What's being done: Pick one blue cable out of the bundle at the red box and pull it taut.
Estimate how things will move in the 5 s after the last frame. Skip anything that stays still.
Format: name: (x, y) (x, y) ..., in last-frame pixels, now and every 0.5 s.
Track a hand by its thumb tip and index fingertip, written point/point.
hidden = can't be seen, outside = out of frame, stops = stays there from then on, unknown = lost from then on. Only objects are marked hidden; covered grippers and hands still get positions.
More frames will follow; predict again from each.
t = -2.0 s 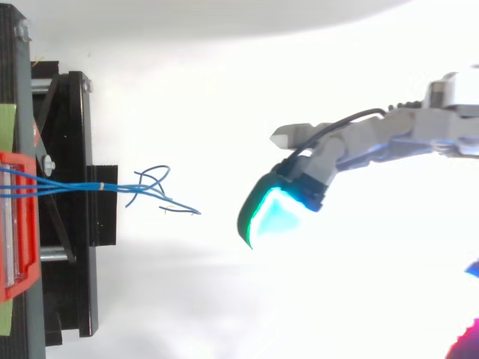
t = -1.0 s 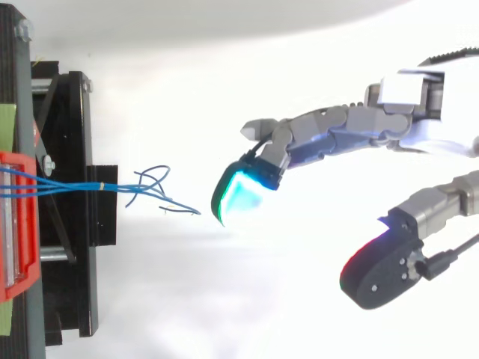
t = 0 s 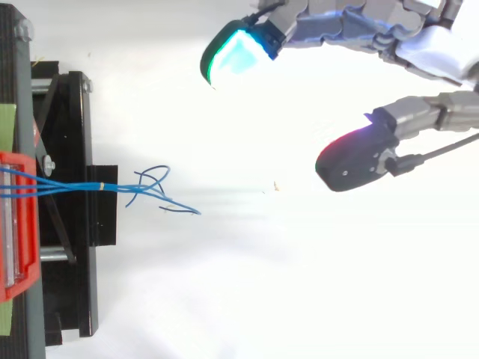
blue cable bundle: (102, 187) (102, 187) (102, 187) (108, 206) (118, 217) (118, 225) (118, 226) (117, 224) (119, 225) (126, 220) (126, 219)
five-fingered robot hand: (311, 165)/(216, 88) (204, 180)/(131, 122) (176, 212)/(109, 162) (145, 256)/(94, 215) (133, 267)/(109, 239) (126, 263)/(108, 247) (118, 257)/(102, 249) (117, 254)/(107, 249) (129, 271)/(116, 253) (129, 258)/(121, 249) (128, 258)/(120, 249)

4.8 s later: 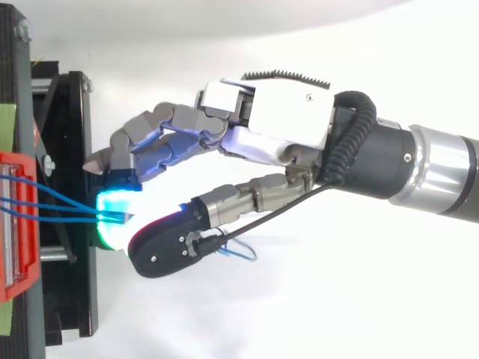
five-fingered robot hand: (124, 248)/(121, 248) (132, 272)/(119, 249) (123, 247)/(118, 248) (122, 254)/(117, 249) (130, 274)/(115, 249) (132, 279)/(113, 247) (128, 269)/(112, 245) (123, 257)/(112, 242) (119, 246)/(113, 240) (115, 245)/(113, 242) (119, 257)/(111, 244)

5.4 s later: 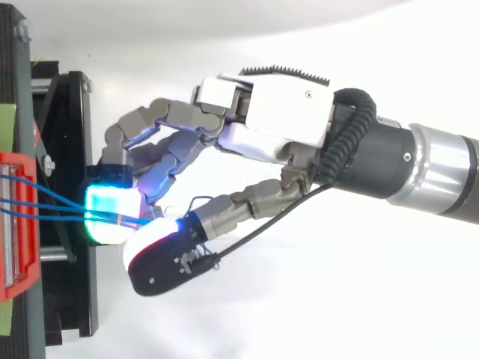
five-fingered robot hand: (125, 269)/(109, 243) (121, 259)/(109, 243) (120, 258)/(112, 243) (126, 269)/(112, 244) (121, 256)/(114, 244) (116, 247)/(115, 243) (119, 250)/(113, 242) (123, 252)/(112, 243) (118, 245)/(115, 243) (118, 250)/(115, 243) (120, 256)/(113, 244)

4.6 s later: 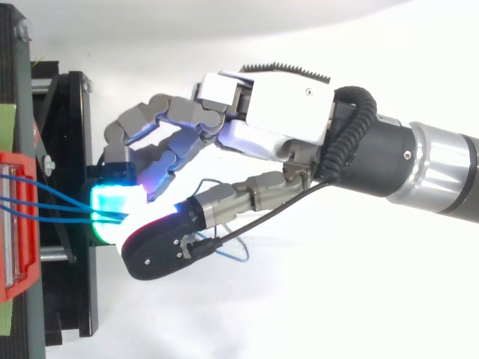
blue cable bundle: (126, 218) (123, 221) (123, 222) (124, 222) (125, 222) (124, 224) (124, 226) stops
five-fingered robot hand: (118, 252)/(115, 243) (121, 257)/(112, 244) (120, 255)/(113, 244) (119, 254)/(113, 245) (117, 253)/(114, 245) (120, 257)/(112, 246) (122, 261)/(110, 246) (121, 262)/(109, 247) (118, 256)/(109, 246) (120, 261)/(110, 246) (123, 272)/(109, 248)

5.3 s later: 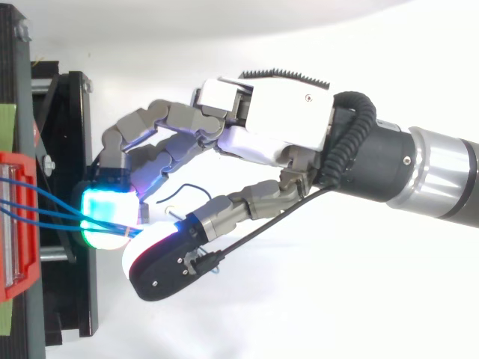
blue cable bundle: (121, 230) (126, 230) (123, 227) (122, 224) (124, 222) stops
five-fingered robot hand: (125, 274)/(106, 248) (123, 267)/(106, 248) (120, 264)/(108, 248) (123, 262)/(108, 243) (125, 257)/(109, 240) (119, 244)/(110, 241) (123, 248)/(112, 241) (130, 265)/(114, 243) (124, 259)/(119, 243) (125, 259)/(119, 242) (126, 262)/(119, 243)

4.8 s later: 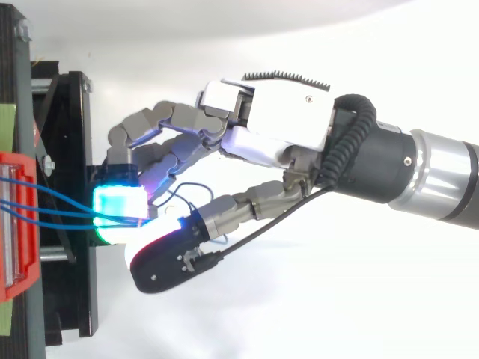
five-fingered robot hand: (127, 267)/(119, 242) (123, 255)/(119, 243) (122, 252)/(120, 243) (126, 260)/(123, 242) (126, 260)/(122, 243) (125, 256)/(121, 244) (124, 253)/(120, 244) (122, 252)/(120, 245) (125, 260)/(115, 244) (131, 273)/(109, 244) (135, 279)/(109, 244)

